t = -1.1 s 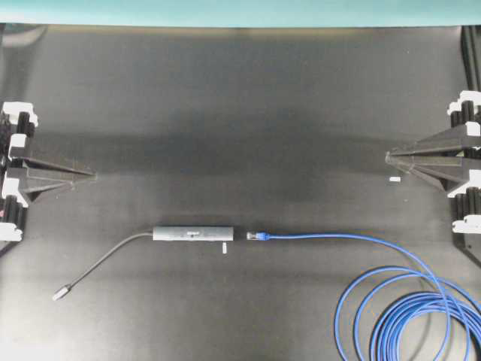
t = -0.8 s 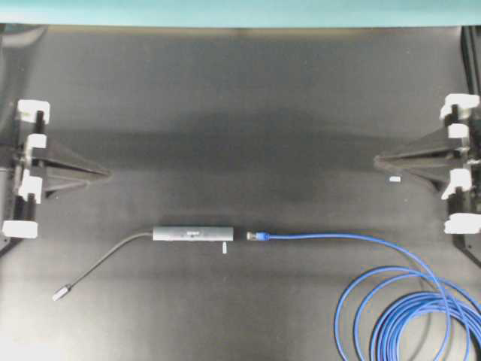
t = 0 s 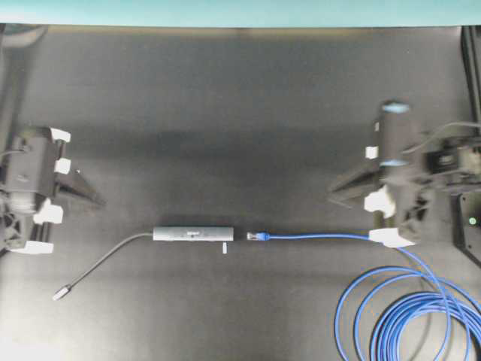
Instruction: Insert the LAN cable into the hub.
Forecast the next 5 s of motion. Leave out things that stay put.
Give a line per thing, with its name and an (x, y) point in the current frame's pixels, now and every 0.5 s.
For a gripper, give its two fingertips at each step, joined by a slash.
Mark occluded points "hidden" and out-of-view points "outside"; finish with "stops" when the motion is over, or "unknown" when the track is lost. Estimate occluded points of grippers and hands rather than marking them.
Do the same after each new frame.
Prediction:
gray USB hub: (188, 234) (188, 234) (188, 234) (188, 234) (188, 233) (188, 232) (188, 226) (181, 225) (181, 228) stops
left gripper: (104, 202)/(104, 206) (126, 189)/(120, 238) (156, 205)/(153, 244) (170, 209)/(167, 243) (183, 214)/(182, 242) (193, 217)/(193, 240) (192, 217)/(192, 235) (185, 216)/(185, 233) (185, 219)/(185, 236) stops
right gripper: (328, 190)/(328, 199) (313, 183)/(313, 226) (297, 194)/(297, 235) (299, 196)/(298, 236) (302, 197)/(300, 236) (301, 199)/(299, 237) (291, 199)/(289, 238) (274, 216)/(271, 253) (269, 223)/(268, 244) (263, 226)/(262, 236) (255, 225)/(254, 235)

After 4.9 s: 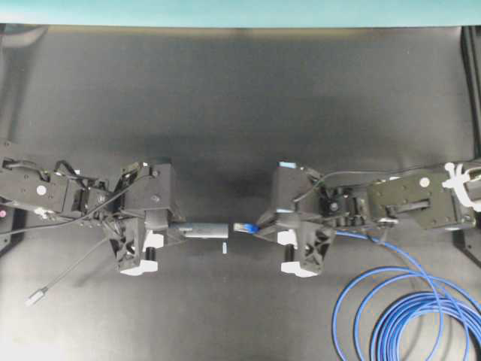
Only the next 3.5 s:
gray USB hub: (183, 230) (187, 226) (188, 227) (188, 227) (189, 228) stops
left gripper: (187, 222)/(186, 239) (191, 218)/(191, 235) (191, 219)/(191, 237) (191, 220)/(190, 238) (193, 221)/(192, 239) (195, 223)/(194, 240) stops
right gripper: (256, 224)/(254, 234) (254, 228)/(253, 238) (254, 229)/(252, 238) (251, 229)/(250, 239) (250, 230)/(249, 240) (247, 231)/(247, 241) (246, 231)/(245, 241) (243, 230)/(242, 243)

